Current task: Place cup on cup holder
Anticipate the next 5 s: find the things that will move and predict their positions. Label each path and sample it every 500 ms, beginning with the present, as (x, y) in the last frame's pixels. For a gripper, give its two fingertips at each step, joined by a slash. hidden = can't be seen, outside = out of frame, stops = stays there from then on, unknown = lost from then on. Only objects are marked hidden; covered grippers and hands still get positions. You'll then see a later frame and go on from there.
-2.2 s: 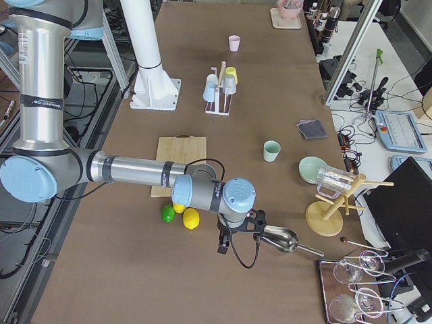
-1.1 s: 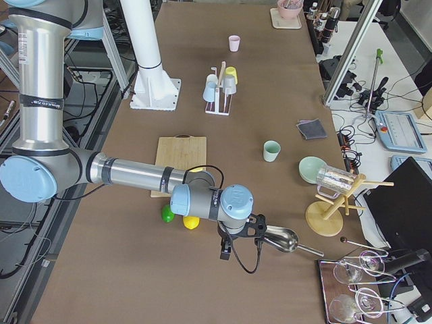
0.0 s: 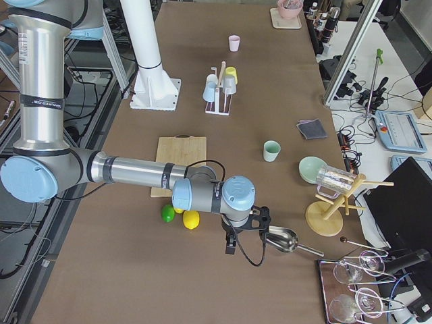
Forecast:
robot's left gripper: outside/(232, 0) outside/(236, 1) outside outside (261, 8)/(248, 11) (251, 29)/(238, 27) (242, 40)/(230, 36) (240, 43)/(228, 40) (240, 44)/(228, 41) stops
robot's right gripper: (233, 222)/(230, 247) (236, 218)/(234, 243) (237, 212)/(237, 237) (238, 211)/(238, 235) (245, 197)/(247, 221) (251, 173)/(258, 192) (256, 155)/(266, 171) (258, 140)/(269, 154) (265, 133)/(275, 145) (268, 127)/(278, 139) (263, 134)/(274, 144)

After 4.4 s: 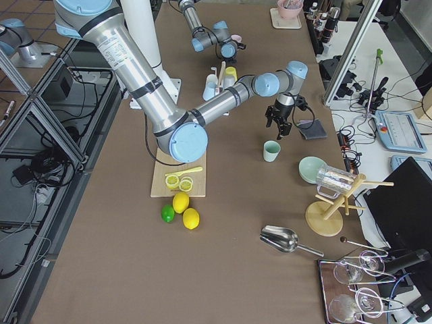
robot's left gripper: (242, 46)/(230, 43) (242, 46)/(231, 43) (242, 45)/(230, 43) (242, 45)/(230, 43) (242, 44)/(230, 42) (241, 43)/(230, 41) (241, 43)/(230, 41) (242, 42)/(231, 40) (244, 38)/(236, 37) (250, 33)/(238, 33) (255, 27)/(243, 28)
robot's right gripper: (268, 128)/(278, 139) (263, 133)/(274, 143) (266, 132)/(279, 142) (267, 131)/(281, 141) (268, 130)/(284, 137) (266, 133)/(284, 138) (263, 135)/(281, 139) (263, 135)/(281, 138) (264, 138)/(282, 140) (263, 144)/(280, 146) (262, 147)/(279, 150)

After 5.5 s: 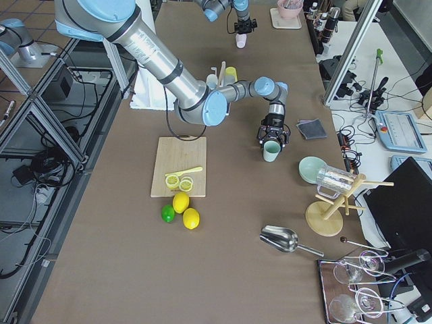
mint green cup: (271, 151) (271, 151) (271, 151) (271, 151) (270, 151) (269, 151) (268, 151) (268, 148) (271, 140) (273, 132) hidden
pink cup: (241, 40) (240, 40) (241, 40) (242, 40) (242, 41) (245, 39) (252, 32) (257, 27) (260, 25) (263, 24) (250, 30)
robot's left gripper: (253, 33)/(240, 35) (251, 36)/(239, 38) (249, 38)/(237, 39) (248, 40)/(236, 41) (248, 43)/(237, 44) (249, 43)/(239, 44) (256, 35)/(248, 37) (263, 28)/(254, 31) (268, 24)/(259, 28) (269, 27)/(260, 32) (263, 30)/(254, 34)
robot's right gripper: (262, 149)/(279, 152) (263, 149)/(280, 152) (262, 149)/(280, 152) (261, 149)/(279, 152) (259, 149)/(276, 152) (258, 151)/(275, 153) (258, 152)/(274, 154) (260, 150)/(273, 152) (265, 145)/(279, 147) (265, 135)/(280, 138) (262, 120)/(275, 125)

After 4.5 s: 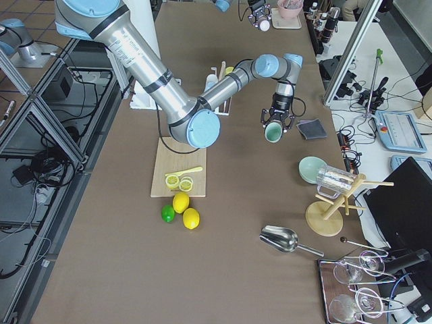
mint green cup: (273, 132) hidden hidden hidden hidden hidden (255, 72) (251, 72) (244, 72) (238, 72) (237, 73)
pink cup: (263, 24) (248, 31) (233, 39) (218, 46) (214, 54) (211, 61) (213, 71) (213, 75) stops
robot's left gripper: (269, 27)/(260, 32) (262, 30)/(252, 35) (235, 37)/(224, 38) (224, 50)/(212, 50) (222, 60)/(211, 61) (217, 64)/(206, 64) (219, 64)/(204, 66) (221, 60)/(205, 61) (230, 52)/(216, 53) (246, 44)/(235, 49) (248, 20)/(242, 26)
robot's right gripper: (265, 134)/(280, 137) (261, 118)/(275, 123) (259, 96)/(272, 102) (258, 88)/(270, 93) (257, 83)/(270, 89) (257, 79)/(270, 85) (250, 76)/(262, 81) (237, 75)/(249, 79) (231, 74)/(243, 77) stops

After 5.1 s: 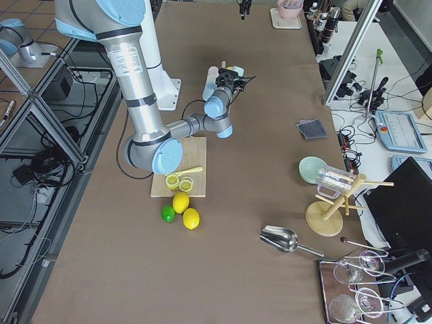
mint green cup: (236, 73) (235, 74) (233, 76) (231, 78) (231, 82) (230, 87) (229, 91) stops
robot's left gripper: (247, 17)/(243, 22) (244, 2)/(243, 6) (240, 2)/(237, 7) outside/(231, 4) stops
robot's right gripper: (230, 74)/(242, 77) (228, 75)/(240, 78) (226, 77)/(238, 80) (225, 77)/(237, 81) (225, 78)/(237, 82) (222, 79)/(238, 84) (224, 82)/(240, 86) (228, 98)/(245, 104) (227, 123)/(242, 136) (231, 154)/(239, 173) (233, 193)/(236, 216)

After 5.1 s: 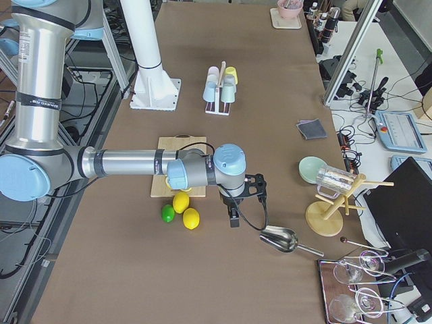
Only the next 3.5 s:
robot's right gripper: (232, 200)/(235, 223) (230, 216)/(229, 240) (237, 212)/(234, 237) (241, 207)/(240, 233) (240, 210)/(239, 235) (240, 210)/(238, 235) (239, 210)/(238, 235) (238, 217)/(237, 242)

